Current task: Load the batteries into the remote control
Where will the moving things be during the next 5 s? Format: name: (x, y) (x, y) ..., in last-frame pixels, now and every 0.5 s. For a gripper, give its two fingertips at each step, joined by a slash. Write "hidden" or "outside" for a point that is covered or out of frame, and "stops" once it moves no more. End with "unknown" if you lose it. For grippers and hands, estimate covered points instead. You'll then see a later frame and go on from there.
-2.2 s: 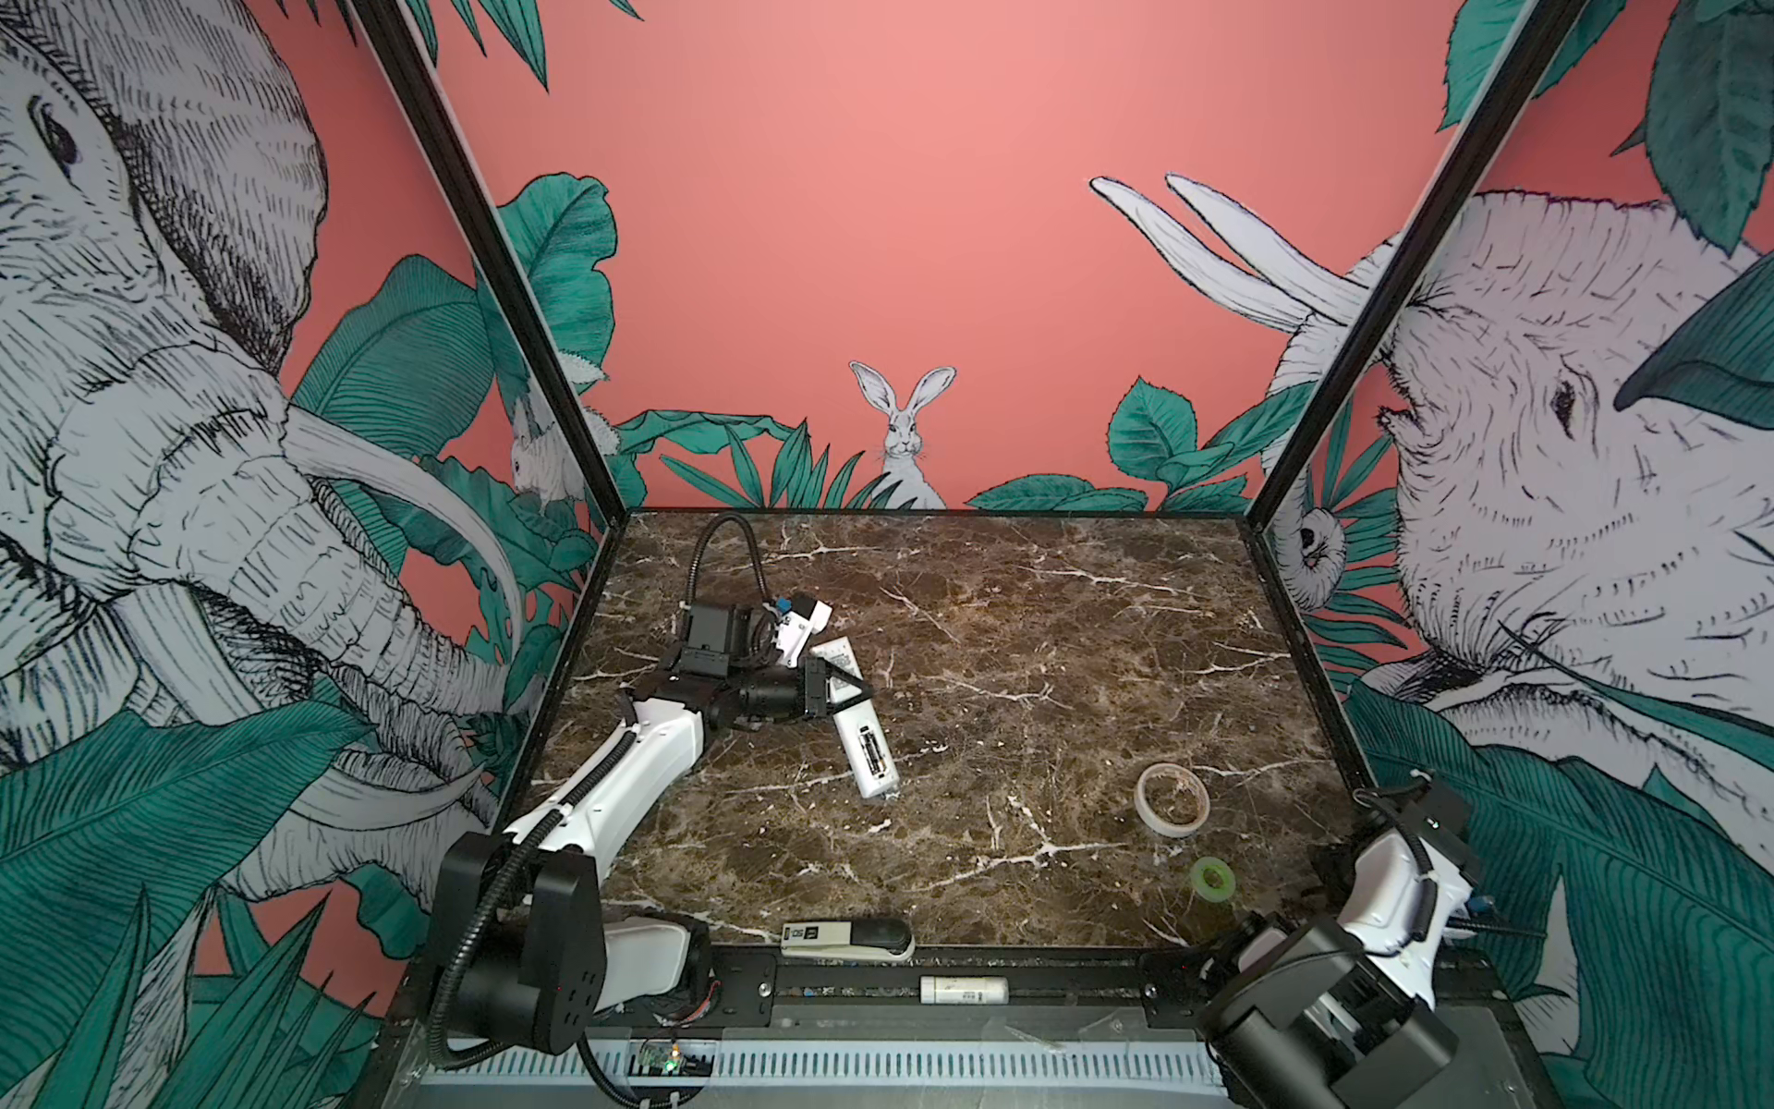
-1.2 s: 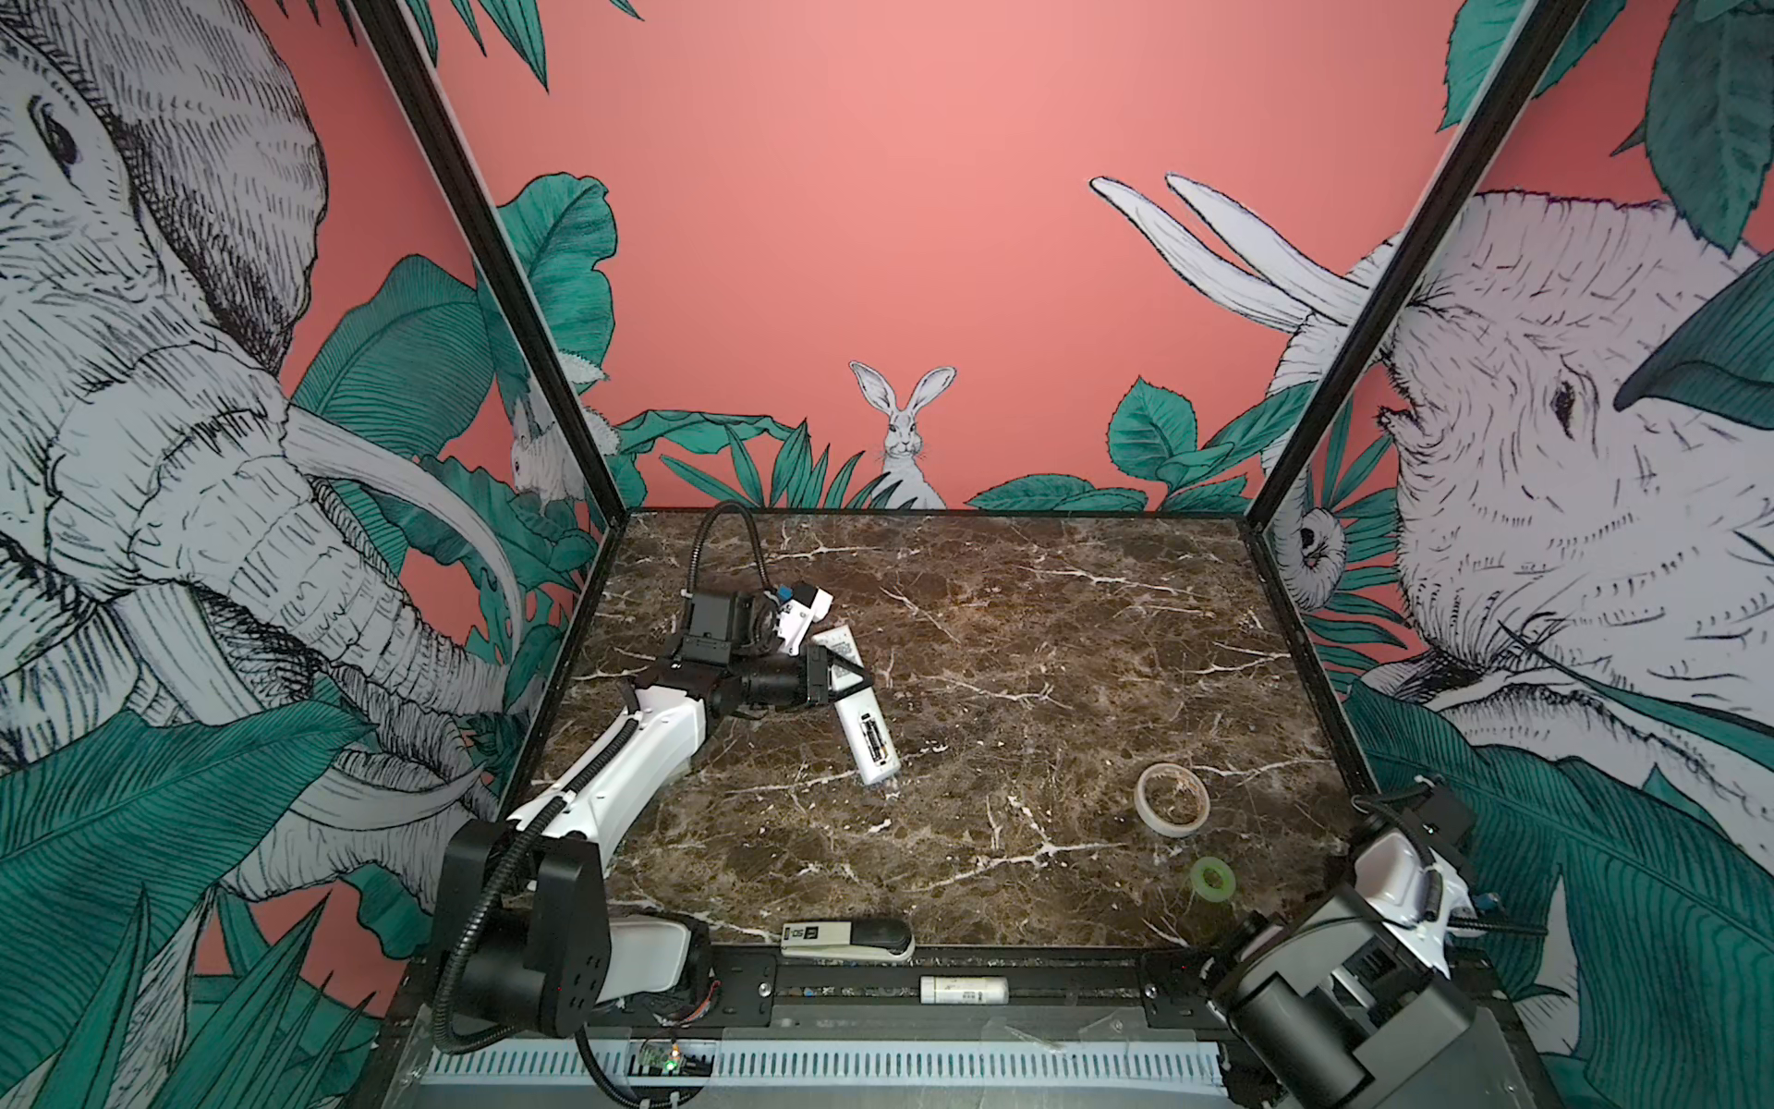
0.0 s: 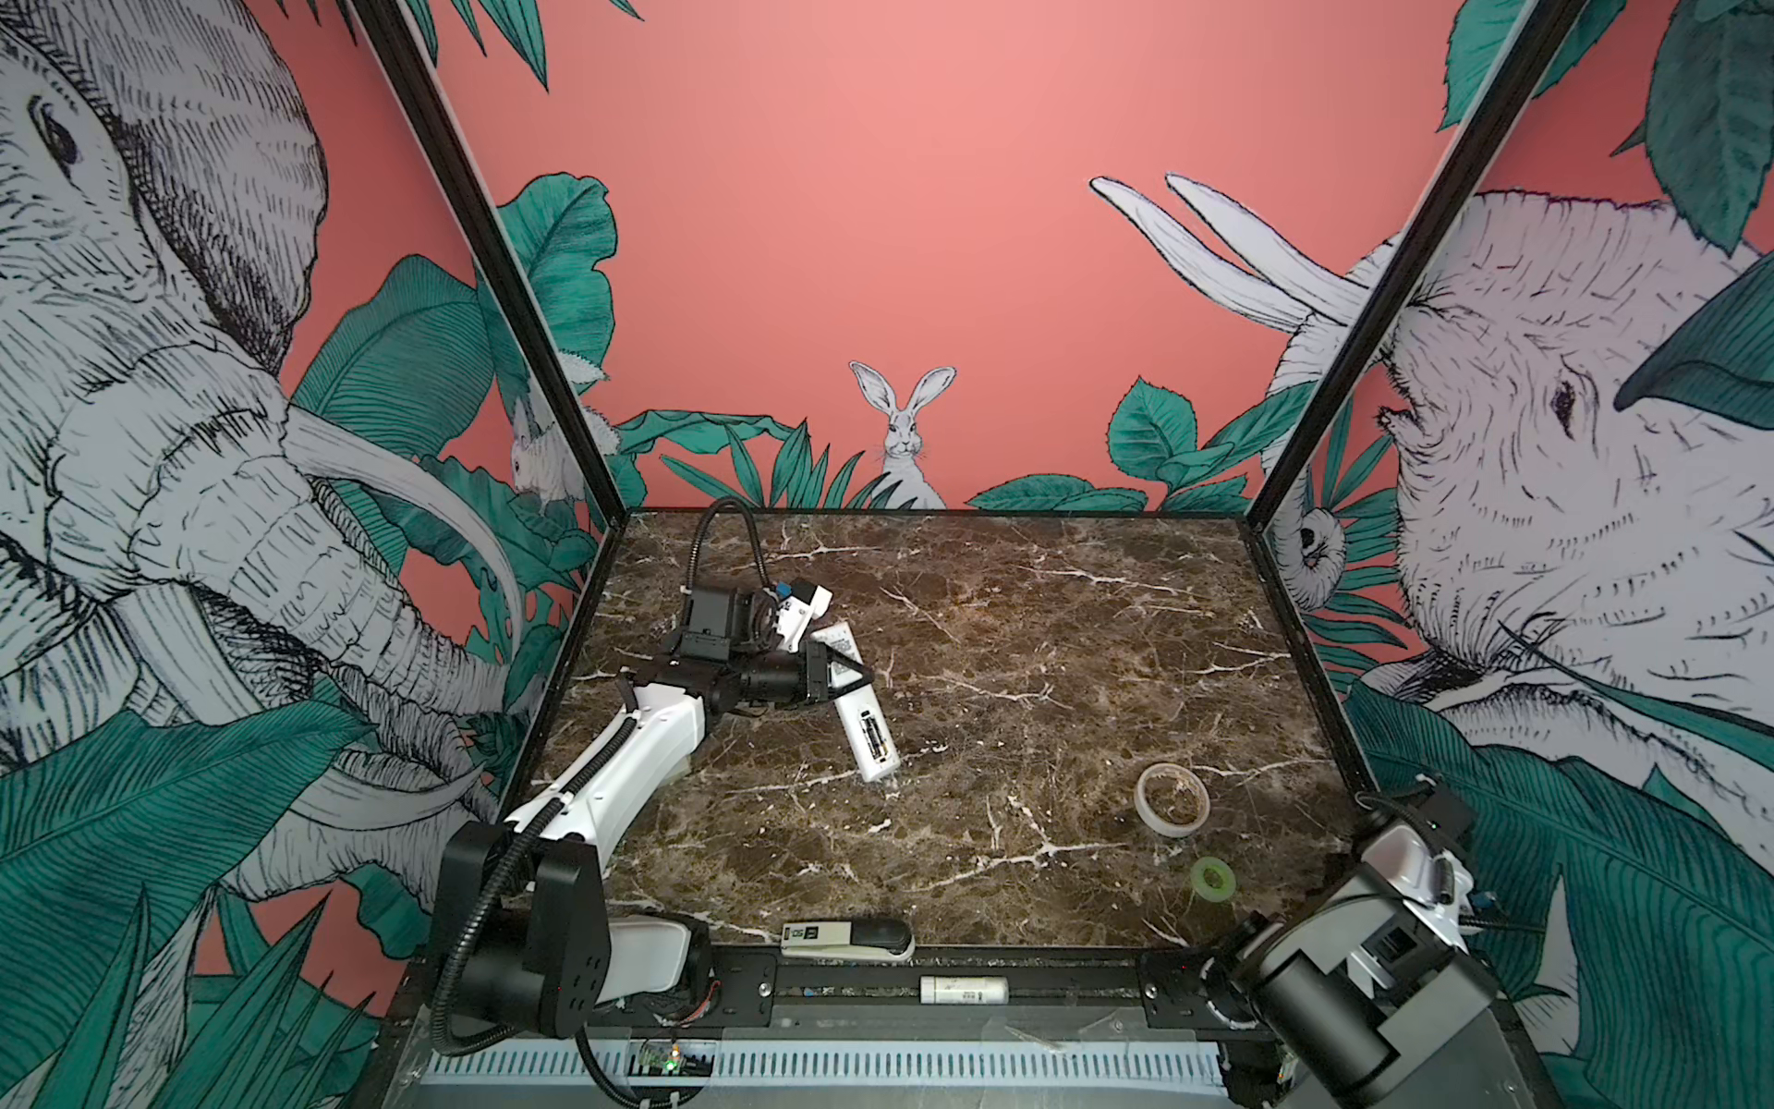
white remote control: (856, 701) (856, 699) (856, 697) (856, 696) (854, 696) (851, 705) (860, 735) (865, 742) (883, 738) (904, 726) (904, 726)
robot's left gripper: (867, 675)/(873, 673) (867, 673)/(873, 671) (867, 671)/(873, 670) (868, 666)/(874, 665) (867, 666)/(872, 666) (854, 672)/(861, 672) (867, 709)/(873, 706) (863, 712)/(881, 705) (855, 692)/(897, 692) (930, 695)/(963, 731) (963, 690)/(980, 739)
robot's right gripper: (1356, 925)/(1363, 950) (1359, 932)/(1361, 937) (1349, 894)/(1350, 897) (1276, 759)/(1277, 761) (1066, 677)/(1067, 678) (964, 696)/(966, 696) (967, 697)/(969, 697) (961, 714)/(962, 714) (951, 689)/(952, 690) (957, 676)/(958, 677) (964, 690)/(964, 692)

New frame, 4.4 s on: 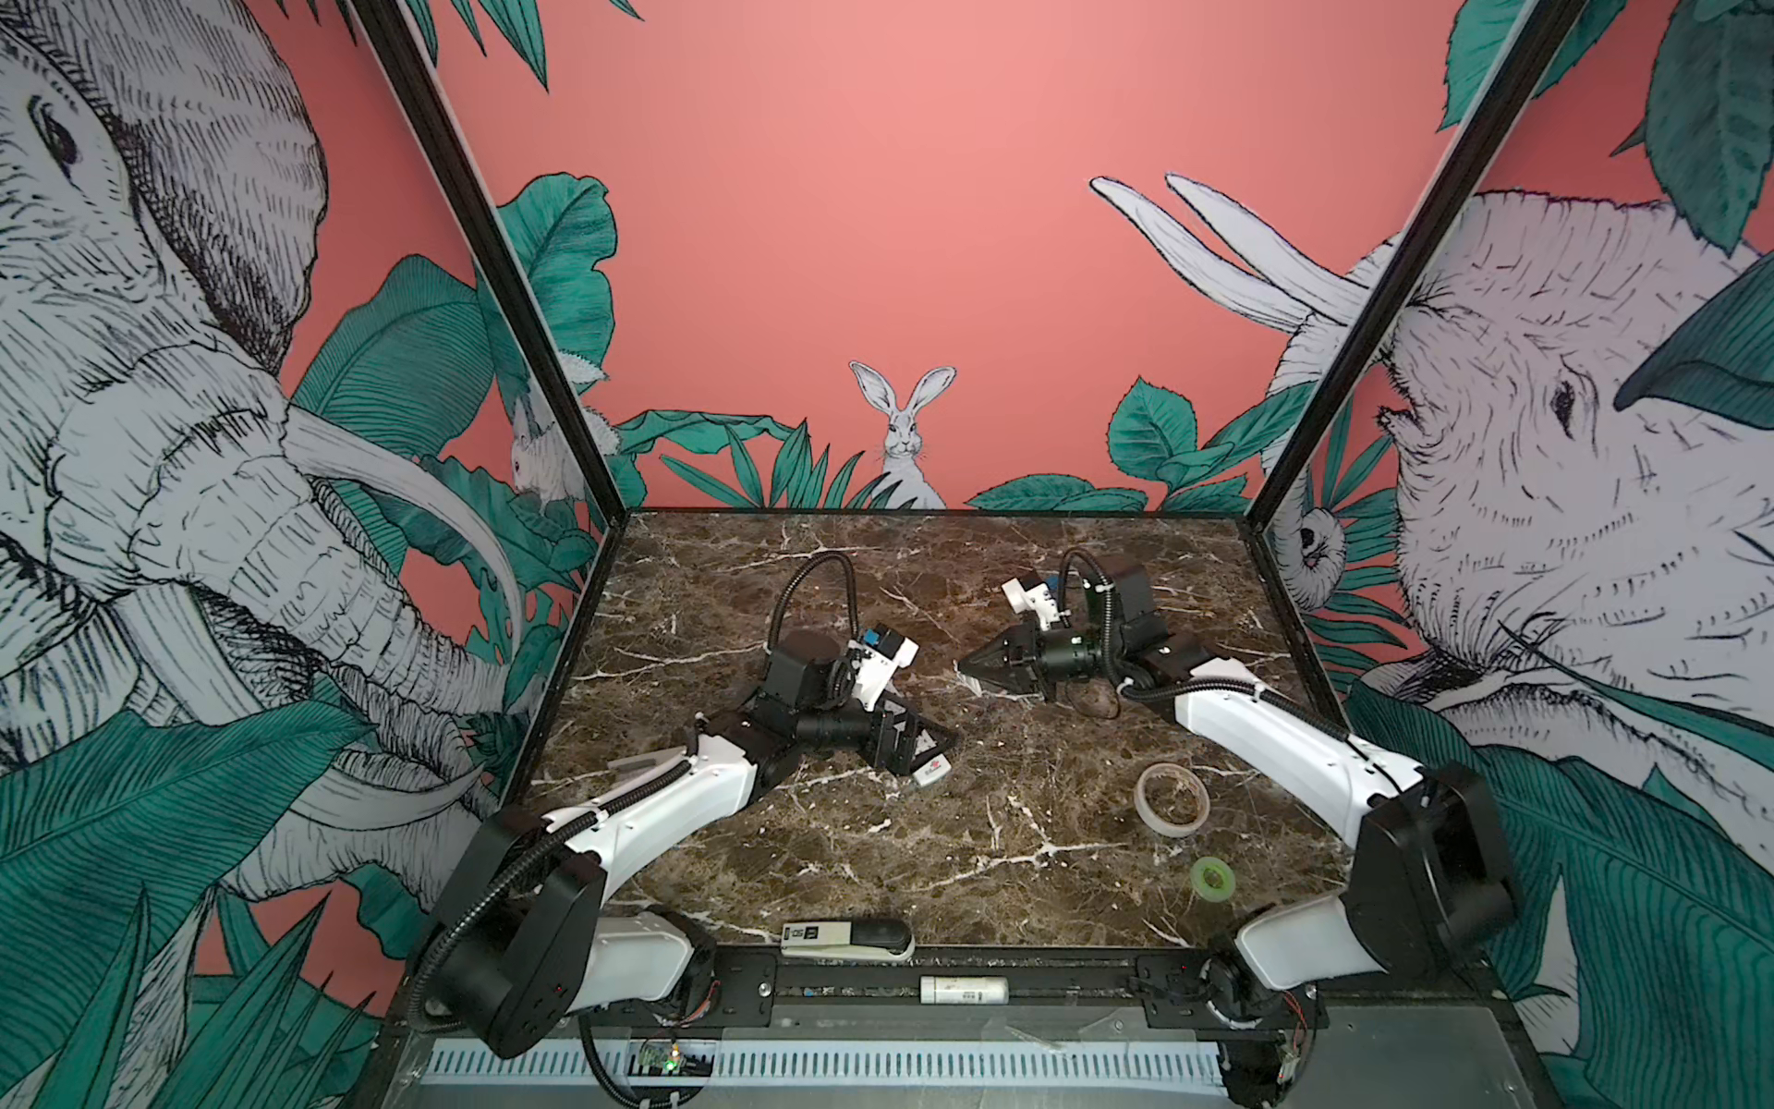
white remote control: (904, 726) (904, 726) (904, 726) (904, 726) (904, 726) (904, 726) (904, 726) (904, 726) (906, 726) (913, 724) (937, 681)
robot's left gripper: (919, 706)/(955, 736) (954, 683)/(975, 730) (976, 700)/(984, 744) (980, 714)/(983, 731) (978, 713)/(982, 729) (920, 719)/(931, 729) (829, 745)/(843, 746) (827, 712)/(842, 711) (814, 701)/(848, 695) (812, 695)/(859, 691) (850, 668)/(886, 681)
robot's right gripper: (959, 668)/(960, 669) (965, 686)/(966, 688) (963, 699)/(963, 701) (963, 704)/(963, 706) (969, 672)/(971, 690) (964, 663)/(987, 677) (902, 752)/(948, 729) (902, 761)/(949, 732) (897, 759)/(936, 734) (905, 756)/(931, 740) (934, 701)/(956, 697)

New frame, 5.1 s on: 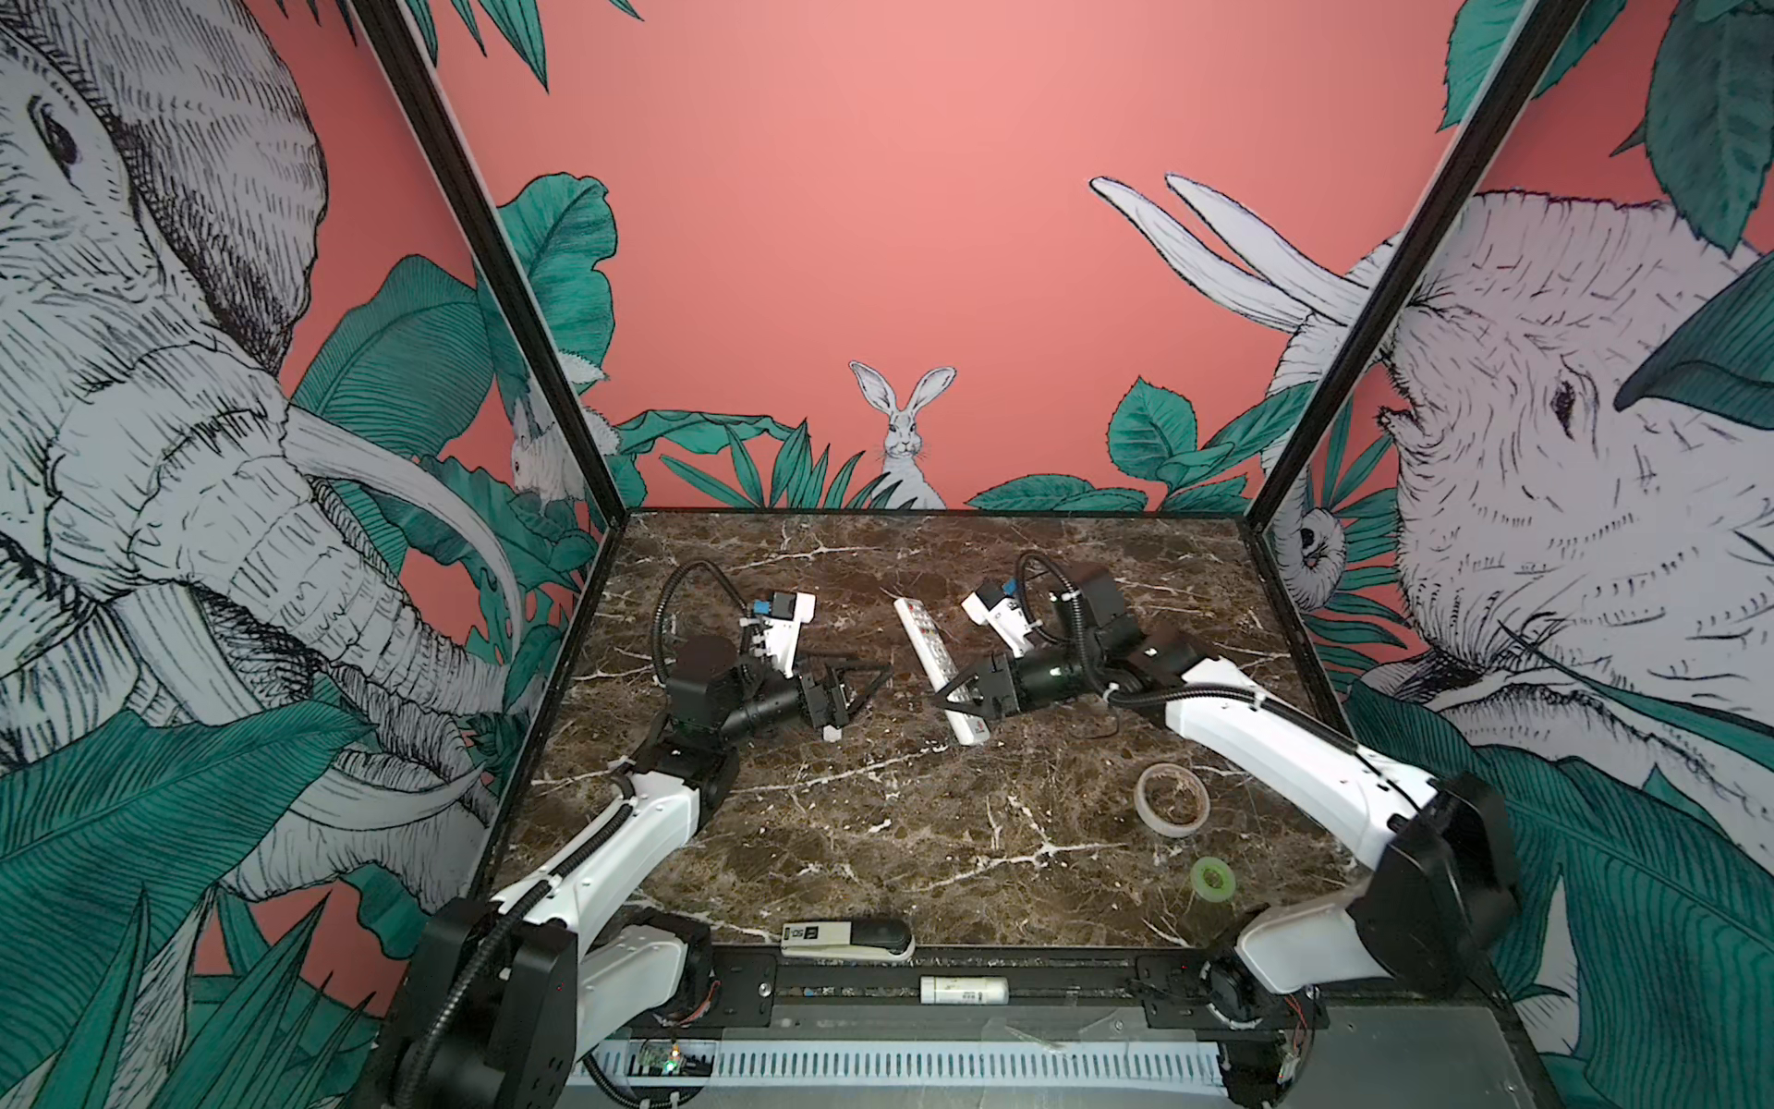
white remote control: (942, 671) (946, 653) (949, 655) (950, 656) (936, 653) (918, 653) (918, 648) (919, 661) (920, 686) (906, 716) (878, 751)
robot's left gripper: (861, 655)/(891, 672) (937, 614)/(938, 655) (944, 625)/(946, 645) (946, 631)/(949, 646) (925, 629)/(938, 639) (904, 636)/(923, 641) (899, 632)/(918, 635) (893, 631)/(915, 653) (914, 650)/(918, 661) (900, 661)/(903, 666) (869, 714)/(875, 715)
robot's right gripper: (938, 701)/(956, 699) (952, 690)/(952, 691) (952, 695)/(953, 694) (947, 697)/(952, 692) (947, 702)/(966, 692) (915, 713)/(947, 697) (908, 706)/(920, 699) (920, 708)/(926, 706) (934, 755)/(936, 751) (926, 752)/(932, 740) (911, 759)/(938, 744)

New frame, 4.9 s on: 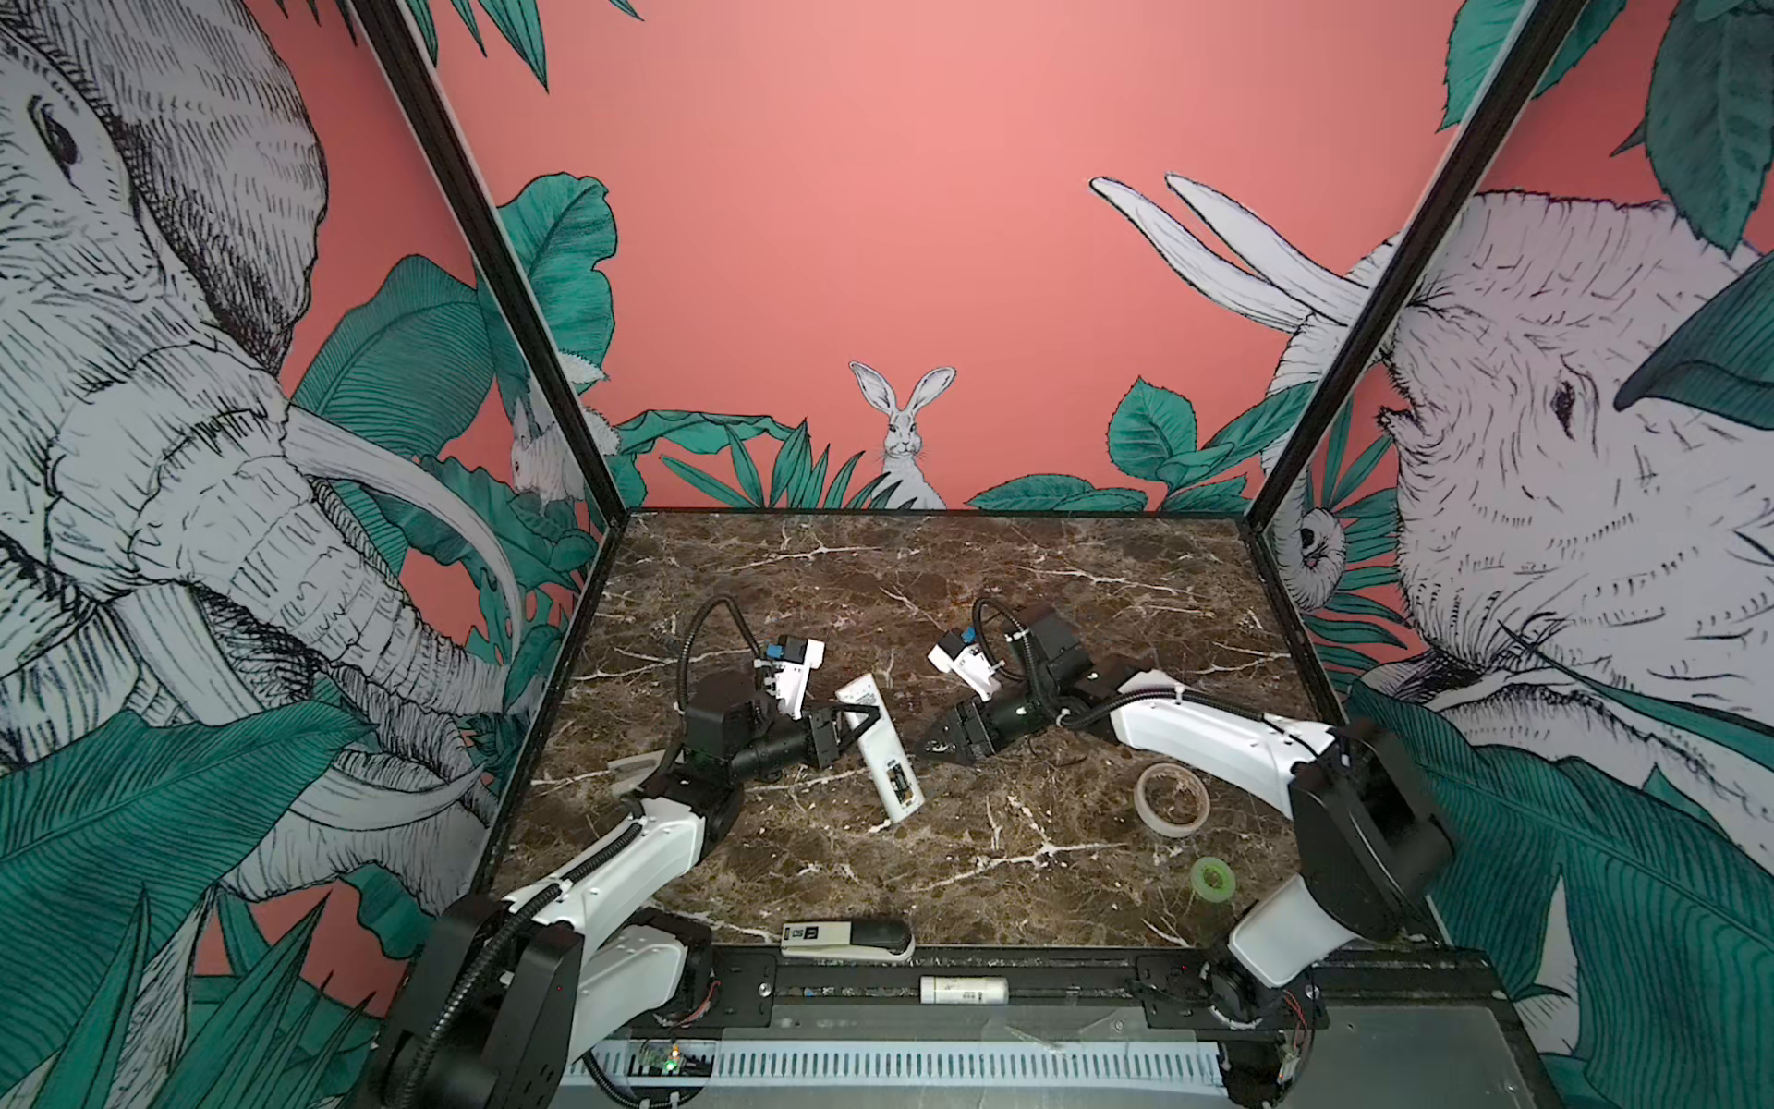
white remote control: (882, 749) (860, 762) (853, 759) (847, 756) (841, 754) (815, 749) (761, 747) (725, 747) (718, 749) (730, 749) (759, 748)
small white battery cover: hidden hidden hidden hidden hidden hidden hidden (832, 721) (832, 721) (853, 728) (895, 743)
robot's left gripper: (873, 709)/(879, 711) (852, 722)/(859, 723) (843, 718)/(850, 718) (837, 713)/(844, 713) (831, 711)/(838, 710) (803, 704)/(813, 702) (735, 696)/(747, 693) (714, 705)/(727, 703) (709, 708)/(722, 706) (712, 708)/(725, 706) (756, 703)/(767, 703)
robot's right gripper: (915, 753)/(941, 739) (887, 792)/(910, 778) (872, 790)/(893, 775) (862, 786)/(886, 770) (855, 784)/(886, 758) (839, 777)/(876, 747) (822, 698)/(866, 678) (812, 719)/(857, 705) (810, 718)/(845, 706) (823, 712)/(842, 703) (890, 732)/(903, 724)

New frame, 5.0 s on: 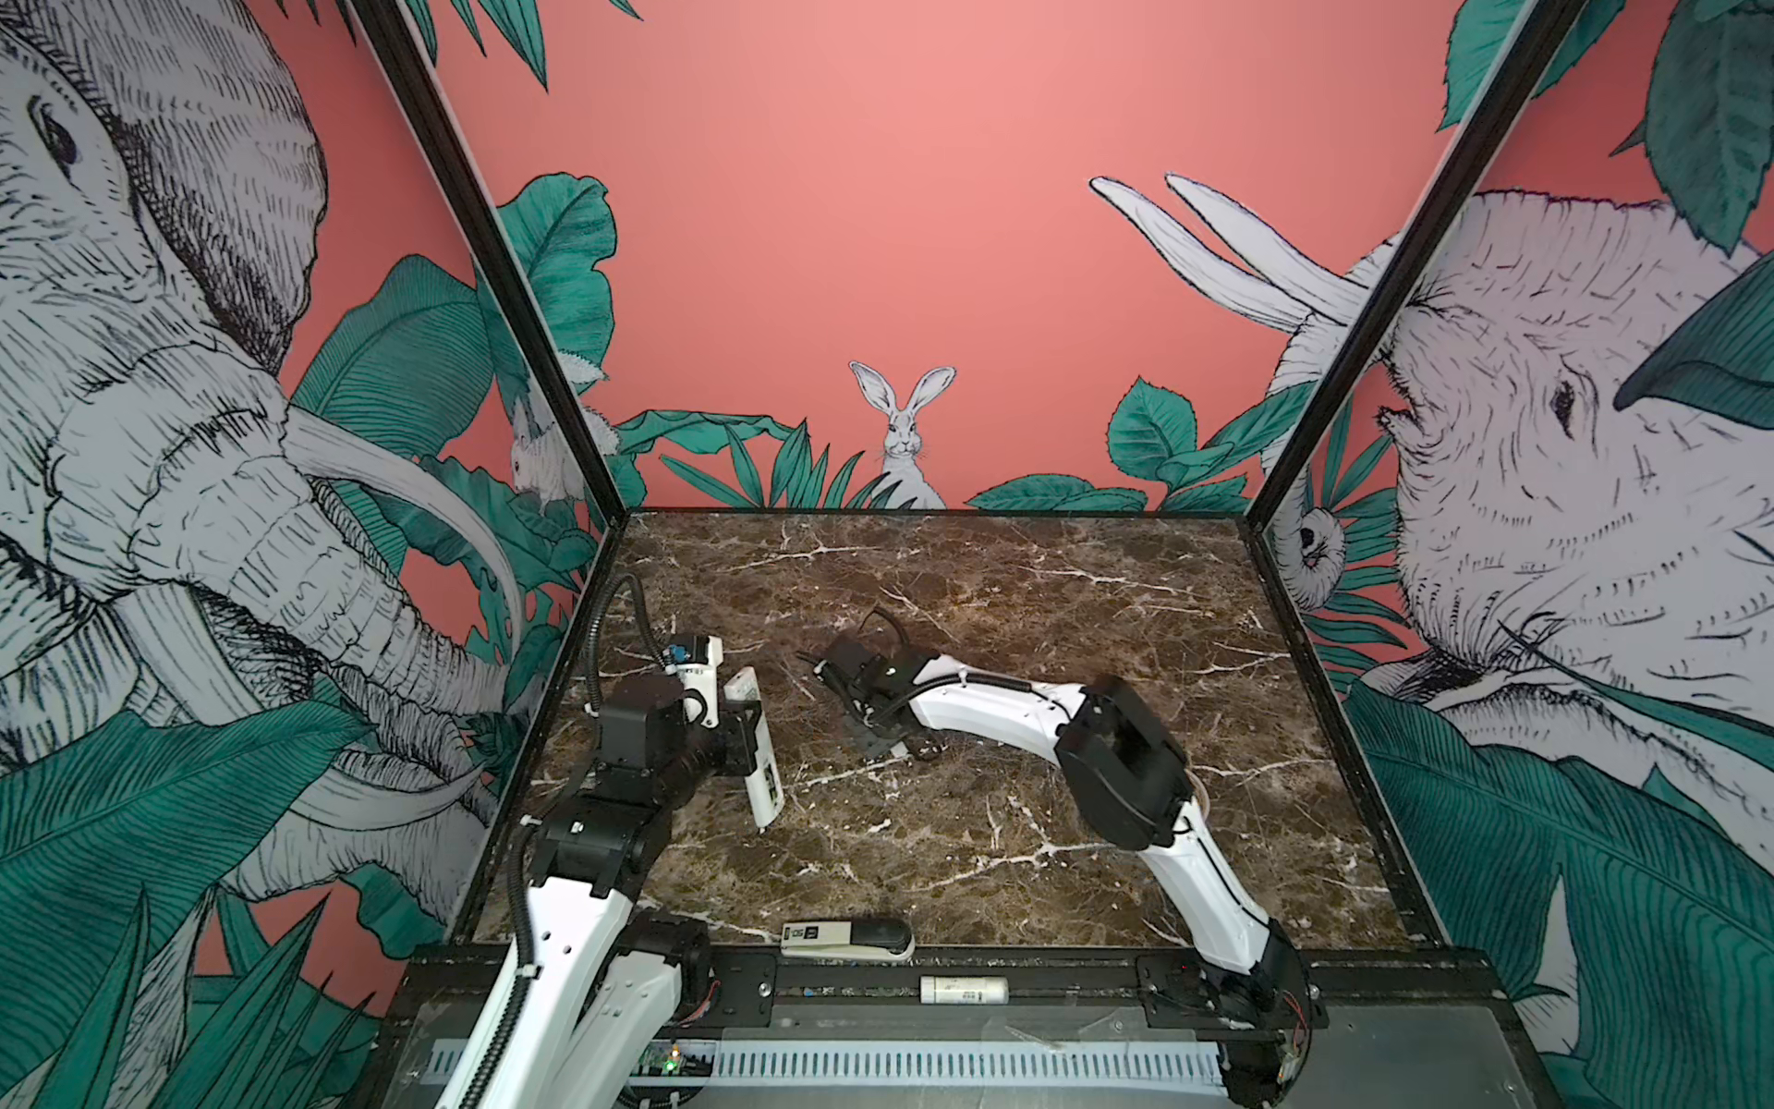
white remote control: (754, 749) (834, 737) (865, 701) (861, 692) stops
robot's left gripper: (751, 703)/(762, 703) (831, 696)/(839, 696) (852, 665)/(858, 664) (843, 655)/(846, 653) stops
robot's right gripper: (880, 729)/(893, 721) (964, 744)/(977, 736) (914, 722)/(925, 714) (889, 701)/(901, 692) (872, 706)/(883, 695) (870, 714)/(881, 702) (867, 718)/(879, 703) (864, 726)/(878, 708) (882, 728)/(904, 702) (900, 716)/(927, 687) (887, 728)/(911, 701)

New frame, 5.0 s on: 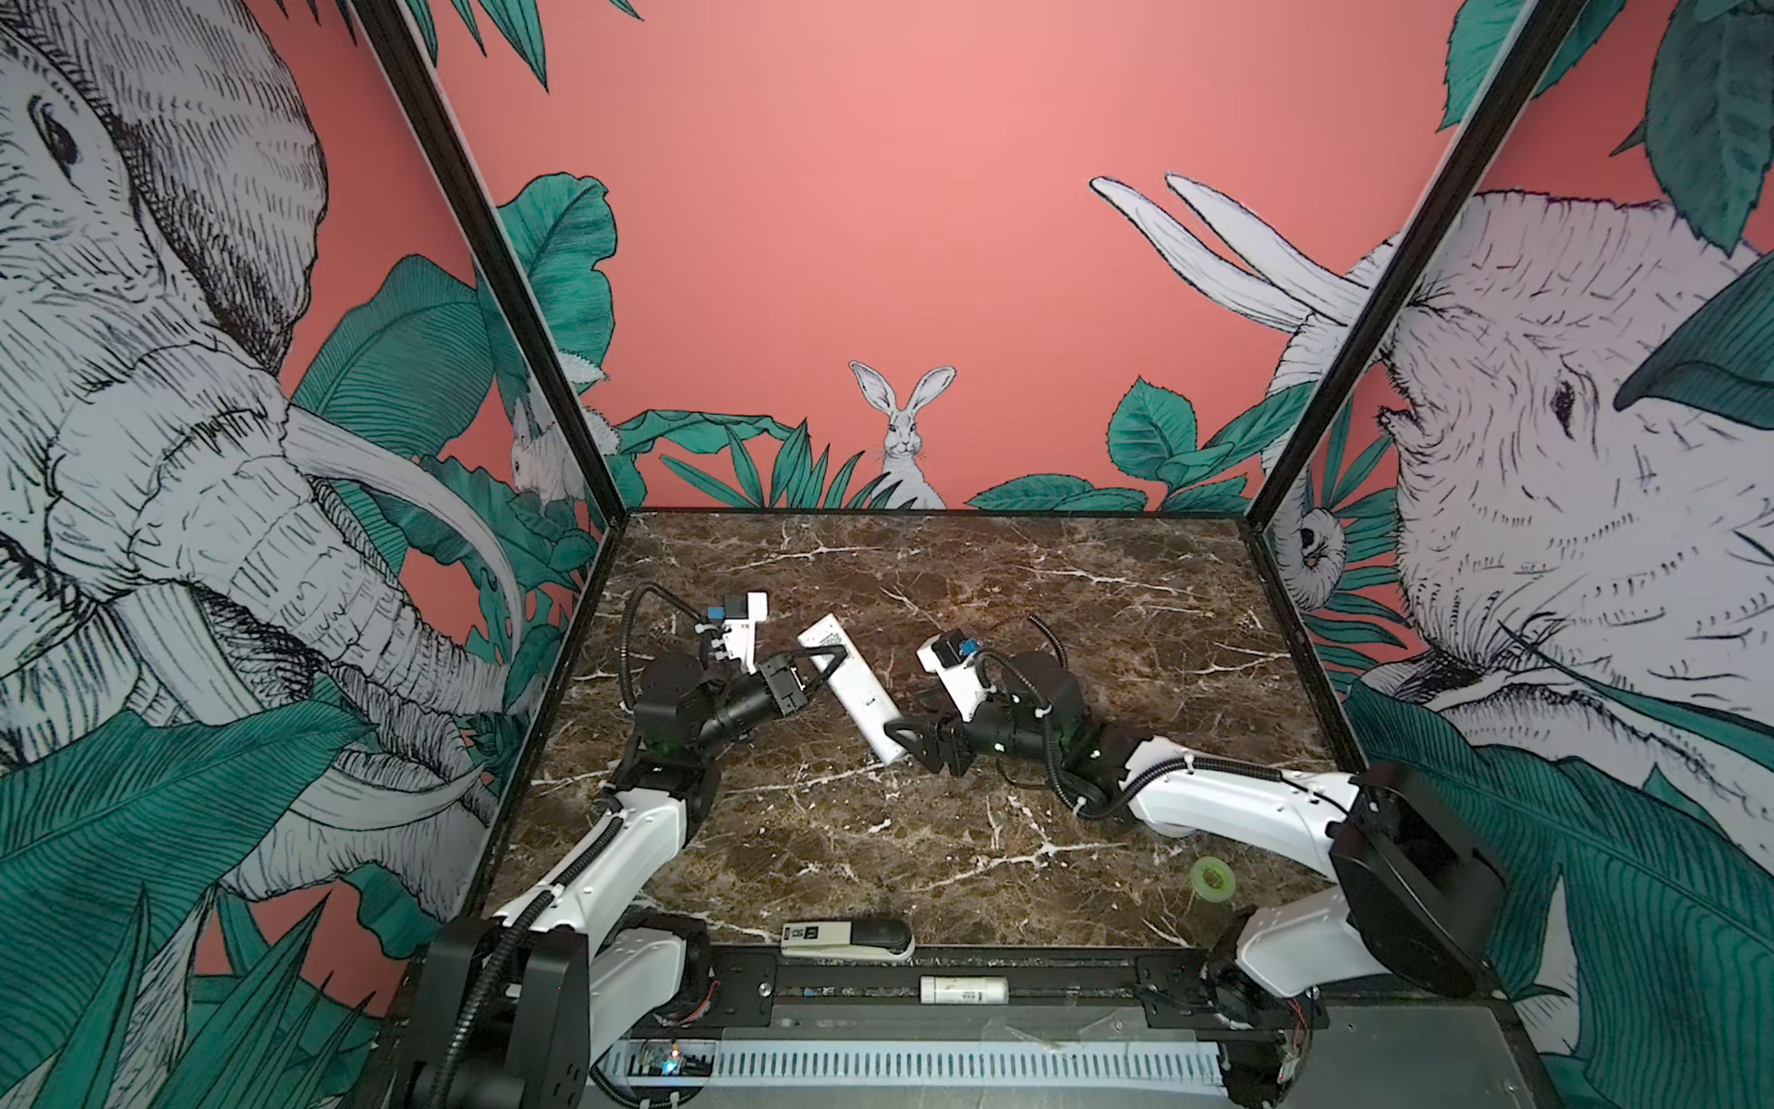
white remote control: (854, 690) (856, 685) (856, 682) (868, 694) (901, 689) (939, 679) (981, 693) (976, 707) (951, 724) stops
small white battery cover: (882, 729) (882, 726) (876, 724) (869, 740) (902, 734) (945, 722) hidden hidden hidden hidden hidden
robot's left gripper: (843, 655)/(846, 654) (849, 650)/(853, 651) (852, 648)/(855, 652) (878, 658)/(881, 664) (885, 661)/(887, 666) (831, 649)/(859, 656) (815, 672)/(854, 676) (814, 673)/(854, 678) (812, 669)/(853, 675) (734, 666)/(796, 652) (656, 676)/(726, 662)
robot's right gripper: (887, 728)/(911, 701) (880, 725)/(903, 697) (875, 722)/(880, 710) (867, 741)/(866, 732) (864, 728)/(861, 722) (900, 689)/(906, 687) (975, 716)/(987, 713) (964, 735)/(987, 722) (940, 737)/(980, 722) (1033, 702)/(1095, 672) (1104, 705)/(1169, 680)

